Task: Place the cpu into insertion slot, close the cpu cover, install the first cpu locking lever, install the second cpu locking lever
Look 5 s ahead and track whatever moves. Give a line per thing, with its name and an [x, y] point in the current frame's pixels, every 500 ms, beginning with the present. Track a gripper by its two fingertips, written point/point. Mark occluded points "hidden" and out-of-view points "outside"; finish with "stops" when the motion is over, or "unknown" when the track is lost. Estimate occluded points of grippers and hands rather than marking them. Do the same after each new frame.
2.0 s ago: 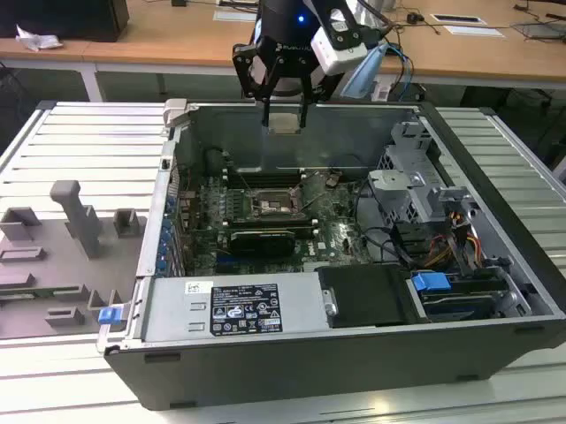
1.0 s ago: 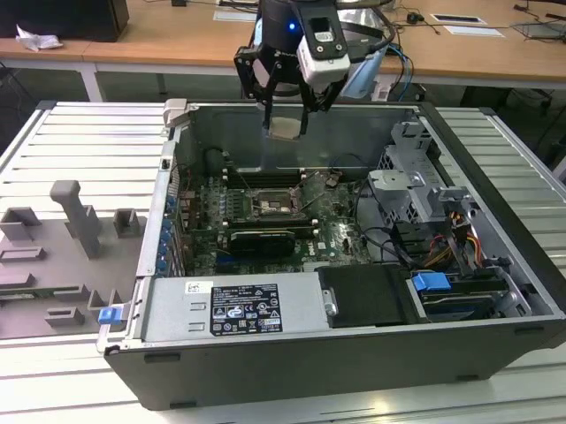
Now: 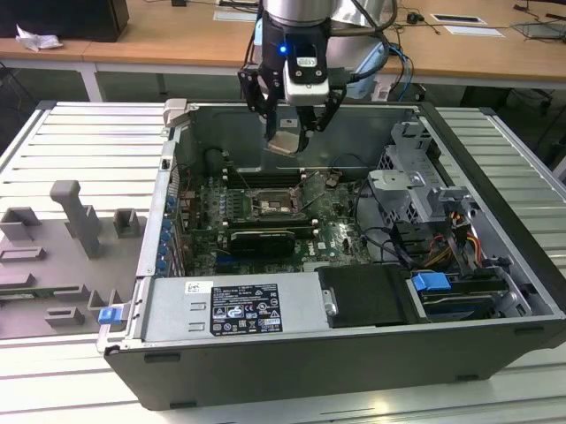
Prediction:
silver CPU chip: [284, 143] [284, 147] [284, 152] [285, 157] [285, 162] [284, 166] [284, 170] [283, 174] [282, 177] [281, 181] [280, 184]
gripper: [300, 150]/[272, 142] [300, 156]/[274, 146] [299, 163]/[276, 151] [299, 169]/[278, 155] [298, 173]/[279, 158] [297, 178]/[281, 162] [296, 183]/[282, 166] [295, 186]/[282, 168] [294, 190]/[284, 171] [293, 192]/[285, 174] [291, 196]/[285, 177]

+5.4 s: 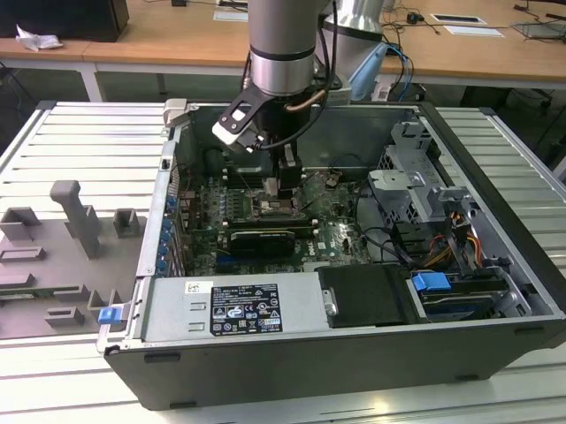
silver CPU chip: [279, 186] [277, 190] [276, 193] [276, 194] [276, 195] [275, 197] stops
gripper: [285, 200]/[279, 182] [280, 205]/[276, 186] [279, 207]/[275, 188] [279, 208]/[275, 190] [278, 209]/[275, 191] [278, 211]/[275, 193] [277, 213]/[275, 195] stops

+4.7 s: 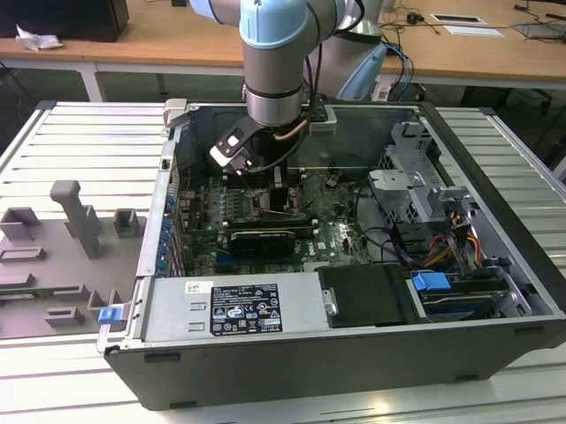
gripper: [277, 215]/[274, 197] [277, 215]/[274, 197] [277, 216]/[274, 195] [277, 213]/[275, 192] [276, 208]/[275, 199] [276, 202]/[276, 201] [276, 201]/[276, 201] [276, 200]/[276, 200] [278, 200]/[278, 200] [278, 197]/[278, 197] [279, 189]/[279, 189]

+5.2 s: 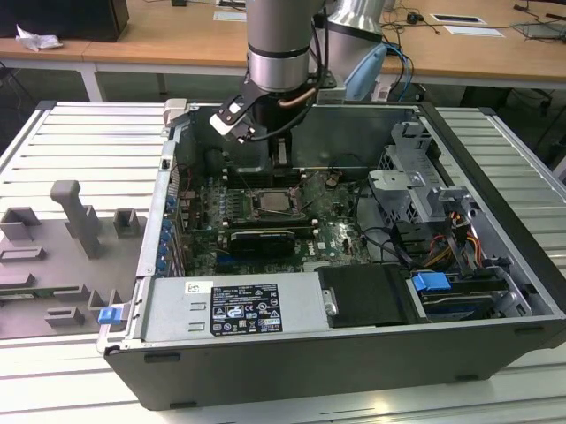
metal CPU socket cover: [302, 191] [302, 191] [302, 191] [302, 191] [302, 191] [302, 191] [302, 191] [300, 191] [294, 194] [287, 197] [280, 199]
gripper: [279, 186]/[279, 186] [284, 182]/[284, 182] [294, 183]/[294, 182] [304, 182]/[304, 182] [317, 182]/[317, 182] [329, 181]/[329, 181] [334, 181]/[334, 181] [331, 185]/[331, 185] [318, 186]/[318, 185] [302, 188]/[302, 187] [292, 194]/[292, 194]

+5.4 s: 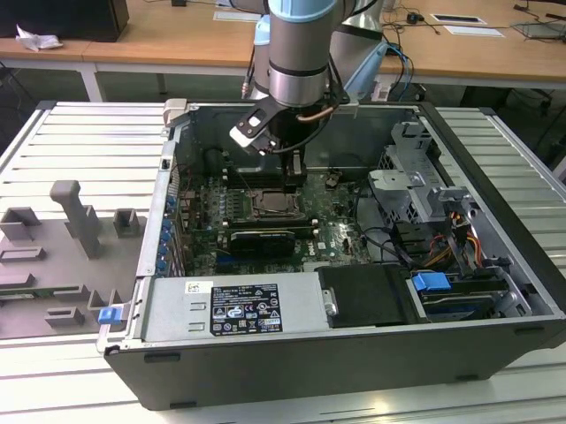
gripper: [288, 195]/[288, 195] [285, 195]/[285, 195] [282, 195]/[282, 195] [282, 189]/[282, 189] [283, 183]/[283, 183] stops

